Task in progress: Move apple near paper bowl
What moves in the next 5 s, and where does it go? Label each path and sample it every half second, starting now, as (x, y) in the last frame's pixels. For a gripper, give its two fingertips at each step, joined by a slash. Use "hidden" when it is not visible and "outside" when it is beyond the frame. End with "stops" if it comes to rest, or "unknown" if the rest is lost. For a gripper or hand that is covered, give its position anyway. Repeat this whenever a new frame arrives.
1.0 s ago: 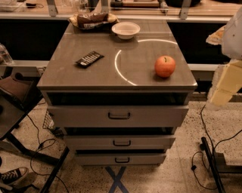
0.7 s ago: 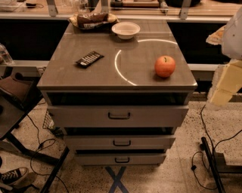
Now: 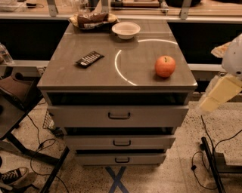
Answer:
robot gripper: (200, 111)/(212, 52) (184, 92)/(211, 47) (175, 71)/(211, 34) (170, 63)/(208, 30) (166, 63)/(204, 32) (163, 71)/(199, 44) (159, 76)/(193, 51) (156, 78)/(185, 55) (153, 75)/(172, 59) (154, 73)/(163, 61) (152, 74)/(161, 61)

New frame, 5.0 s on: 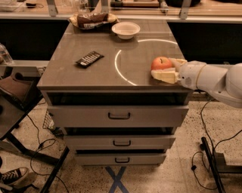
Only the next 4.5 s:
red apple: (161, 67) (159, 60) (157, 39) (152, 26) (154, 23) (157, 25) (156, 28) (155, 30) stops
robot gripper: (152, 74)/(161, 61) (150, 66)/(159, 54) (148, 46)/(157, 33) (143, 31)/(153, 21) (145, 27)/(156, 19) (148, 27)/(159, 21) (148, 30)/(158, 24) (147, 33)/(157, 27) (146, 34)/(156, 27) (146, 34)/(160, 26)

